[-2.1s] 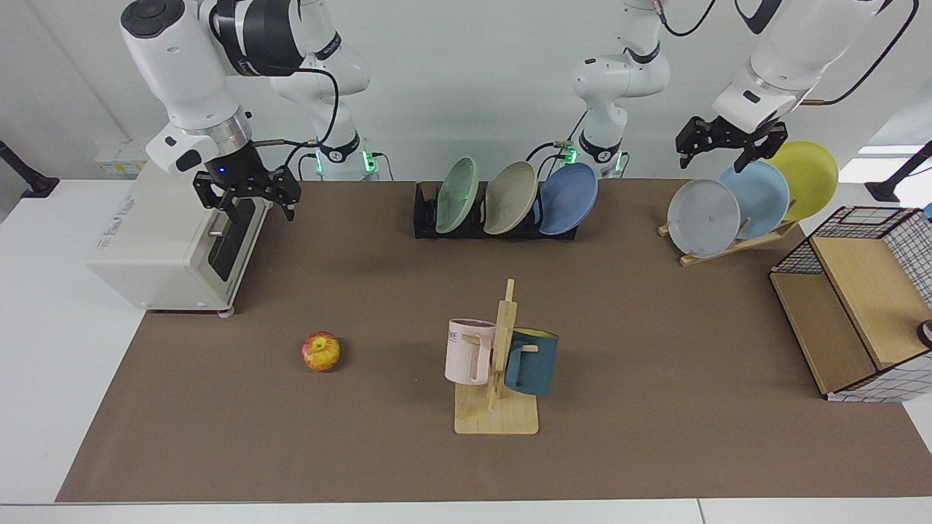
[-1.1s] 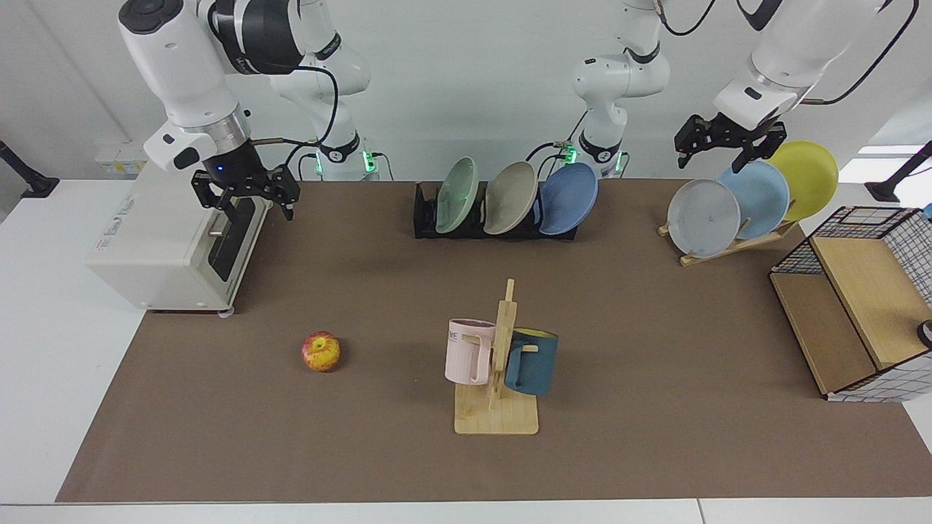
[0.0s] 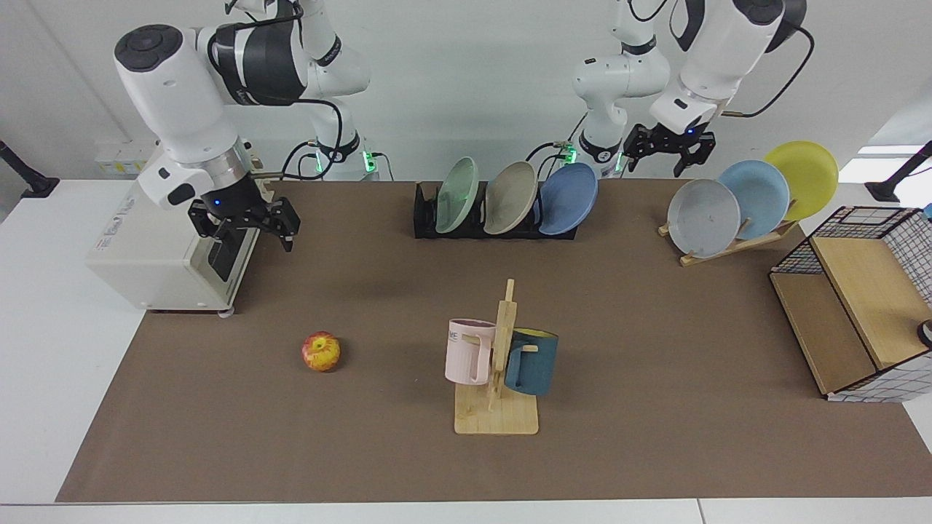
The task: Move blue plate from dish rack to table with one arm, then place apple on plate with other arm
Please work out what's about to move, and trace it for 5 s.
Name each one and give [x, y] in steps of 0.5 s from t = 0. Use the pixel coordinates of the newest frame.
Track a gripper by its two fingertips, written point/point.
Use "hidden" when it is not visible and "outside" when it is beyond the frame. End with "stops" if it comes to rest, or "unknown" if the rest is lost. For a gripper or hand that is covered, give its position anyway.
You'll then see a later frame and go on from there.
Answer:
blue plate: [566, 198] [566, 198] [566, 197] [570, 190] [585, 182] [608, 215] [586, 278] [536, 286] [514, 295] stops
red and yellow apple: [320, 351] [320, 351] [320, 351] [320, 351] [320, 351] [320, 350] [319, 343] [320, 325] [306, 277] [312, 263] [359, 250]
robot's left gripper: [595, 180]/[634, 184] [580, 191]/[615, 195] [589, 193]/[595, 194] [602, 183]/[606, 183] [637, 172]/[640, 172] [652, 225]/[655, 225] [630, 279]/[632, 279] [573, 285]/[575, 285] [550, 294]/[552, 295] [540, 294]/[558, 297] [601, 266]/[639, 270]
robot's right gripper: [254, 277]/[305, 276] [268, 309]/[317, 308] [286, 341]/[333, 339] [298, 360]/[343, 358] [303, 363]/[346, 362] [306, 364]/[343, 363] [307, 357]/[340, 356] [307, 338]/[343, 336] [293, 291]/[330, 290] [312, 269]/[347, 270] [355, 263]/[390, 266]

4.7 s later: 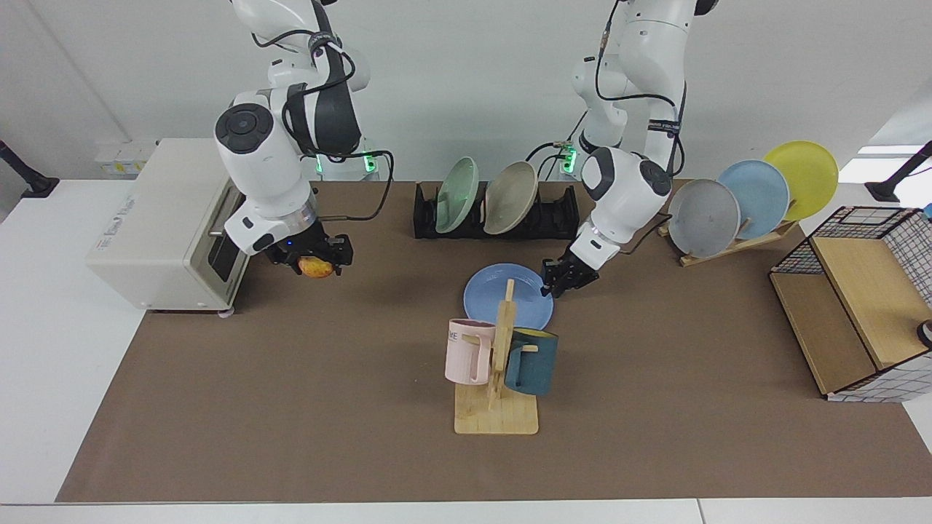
red and yellow apple: [315, 261] [384, 245] [450, 232] [486, 229] [506, 249] [508, 278] stops
robot's left gripper: [540, 293]/[567, 297] [638, 233]/[681, 236] [652, 197]/[701, 200] [659, 198]/[709, 200] [666, 193]/[717, 195] [673, 192]/[724, 193] [674, 192]/[724, 193] [674, 192]/[724, 193] [675, 189]/[726, 191] stops
robot's right gripper: [325, 268]/[360, 269] [373, 259]/[407, 262] [437, 239]/[470, 244] [480, 239]/[511, 246] [499, 262]/[529, 270] [493, 287]/[522, 296] [491, 290]/[518, 300] [487, 285]/[523, 298] [473, 275]/[515, 281] [400, 276]/[447, 273] [315, 286]/[365, 276]

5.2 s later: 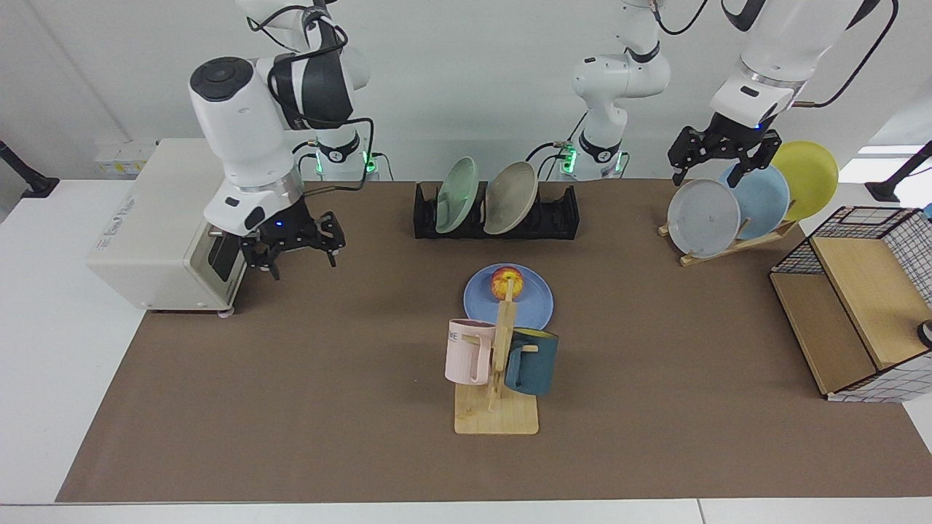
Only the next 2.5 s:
robot's right gripper: [283, 278]/[335, 266] [238, 253]/[290, 241] [240, 250]/[292, 239] [237, 247]/[289, 237] [244, 222]/[297, 209] [230, 222]/[282, 213]

